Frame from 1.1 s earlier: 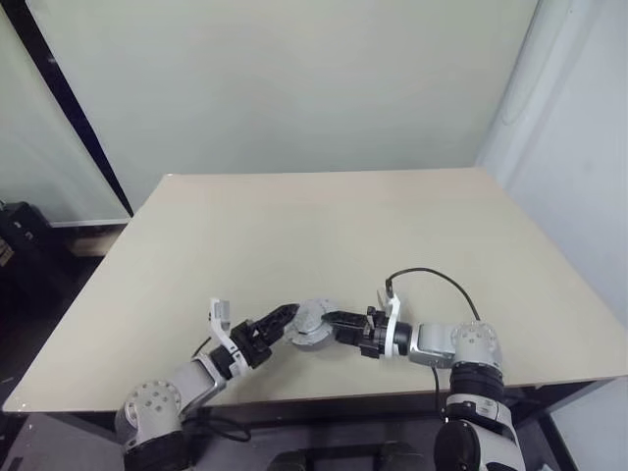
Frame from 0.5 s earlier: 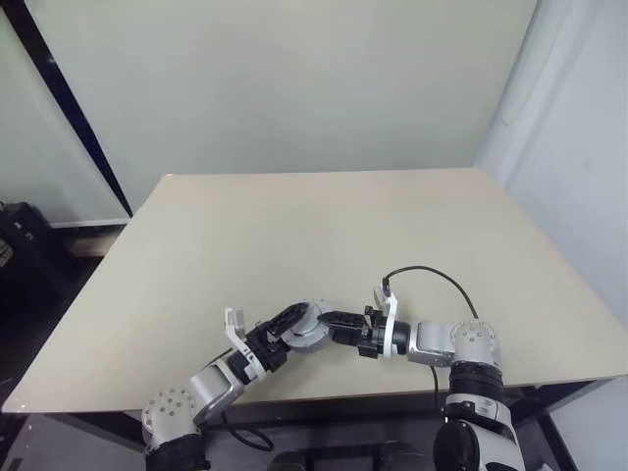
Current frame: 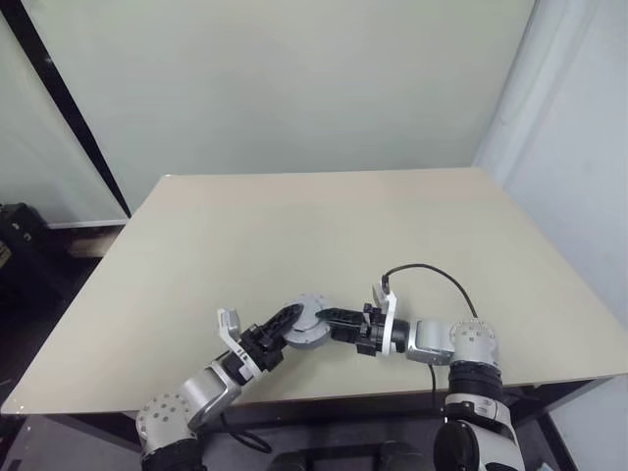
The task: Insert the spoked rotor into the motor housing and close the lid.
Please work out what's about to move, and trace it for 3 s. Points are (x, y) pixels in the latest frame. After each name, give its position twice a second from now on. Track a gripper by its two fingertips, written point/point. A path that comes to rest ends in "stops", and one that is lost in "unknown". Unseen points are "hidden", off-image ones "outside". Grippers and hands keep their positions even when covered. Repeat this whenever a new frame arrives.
grey round motor housing: (307, 321) (305, 315) (278, 305) (238, 297) (232, 305) (226, 311) (226, 312)
left gripper: (303, 306)/(298, 326) (300, 300)/(296, 320) (276, 292)/(271, 309) (242, 285)/(232, 298) (234, 293)/(224, 304) (232, 292)/(212, 298) (242, 282)/(205, 282)
right gripper: (315, 314)/(318, 331) (309, 308)/(316, 324) (306, 312)/(322, 312) (309, 327)/(332, 301) (310, 333)/(332, 304) (317, 330)/(339, 302) (327, 320)/(349, 293)

